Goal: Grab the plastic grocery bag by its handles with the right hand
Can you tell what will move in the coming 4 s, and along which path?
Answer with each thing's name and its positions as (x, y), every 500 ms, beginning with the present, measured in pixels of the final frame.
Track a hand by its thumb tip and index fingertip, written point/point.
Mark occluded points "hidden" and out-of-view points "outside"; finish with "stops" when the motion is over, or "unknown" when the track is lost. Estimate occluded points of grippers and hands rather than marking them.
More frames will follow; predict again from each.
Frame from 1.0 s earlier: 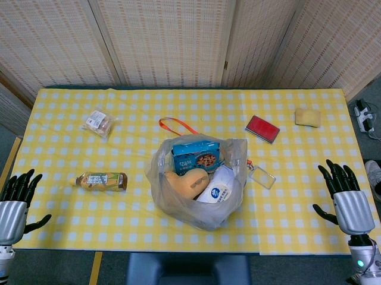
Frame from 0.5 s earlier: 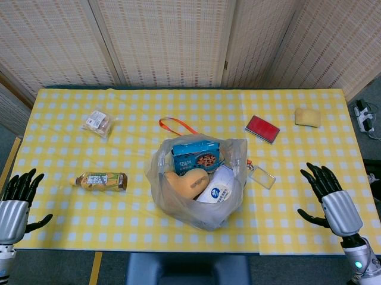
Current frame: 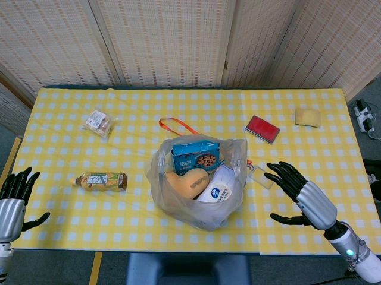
translucent plastic grocery bag: (198, 180) (198, 180) (196, 181) (197, 182) (196, 182) (193, 182) (189, 183) (189, 183) (193, 186)
orange plush toy: (188, 184) (188, 184) (188, 184) (186, 185) (183, 187) (180, 187) (176, 186) (175, 188) (173, 194)
white packet with blue logo: (217, 188) (217, 188) (216, 189) (215, 191) (214, 193) (212, 195) (211, 195) stops
left robot hand: (49, 213)/(39, 172) (45, 211)/(32, 170) (42, 211)/(28, 170) (39, 211)/(22, 170) (35, 212)/(18, 170) (32, 212)/(14, 171) stops
right robot hand: (270, 215)/(264, 174) (249, 210)/(242, 170) (227, 209)/(208, 167) (198, 210)/(175, 166) (179, 209)/(155, 164) (163, 207)/(139, 160) (148, 210)/(122, 160) (146, 195)/(131, 184) (165, 158)/(177, 170)

